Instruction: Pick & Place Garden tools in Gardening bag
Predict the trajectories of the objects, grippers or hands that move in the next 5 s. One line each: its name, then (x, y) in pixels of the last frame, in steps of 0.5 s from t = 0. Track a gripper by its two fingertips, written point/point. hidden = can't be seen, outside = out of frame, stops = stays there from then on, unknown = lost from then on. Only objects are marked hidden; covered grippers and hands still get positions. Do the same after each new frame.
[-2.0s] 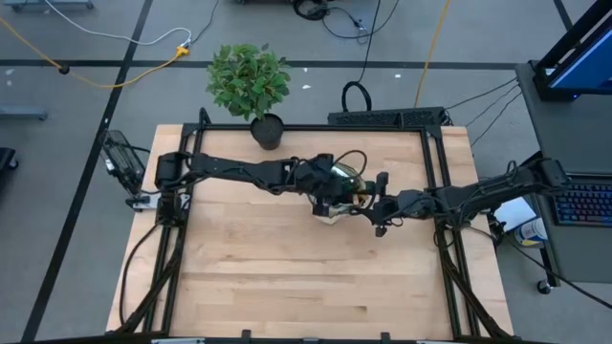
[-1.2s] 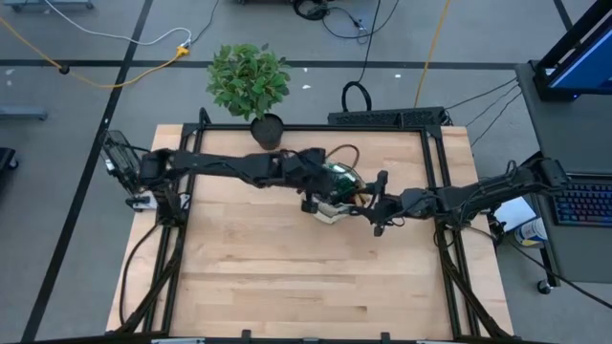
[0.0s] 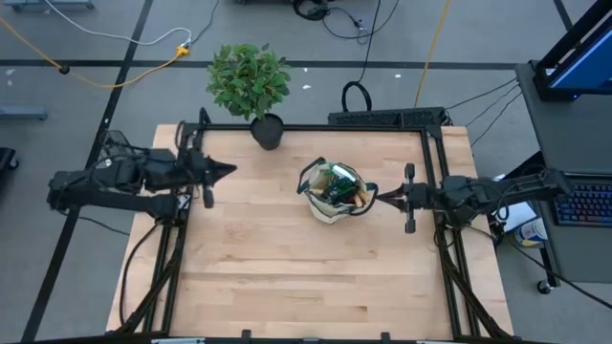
robot's left gripper: (238, 166)/(238, 166) (233, 172)/(233, 173) (231, 177)/(231, 179) (232, 177)/(232, 178) (236, 181)/(236, 183) stops
robot's right gripper: (378, 195)/(378, 195) (385, 205)/(385, 205) (392, 208)/(392, 208) (396, 207)/(396, 207) (392, 210)/(392, 210) (386, 213)/(386, 213) stops

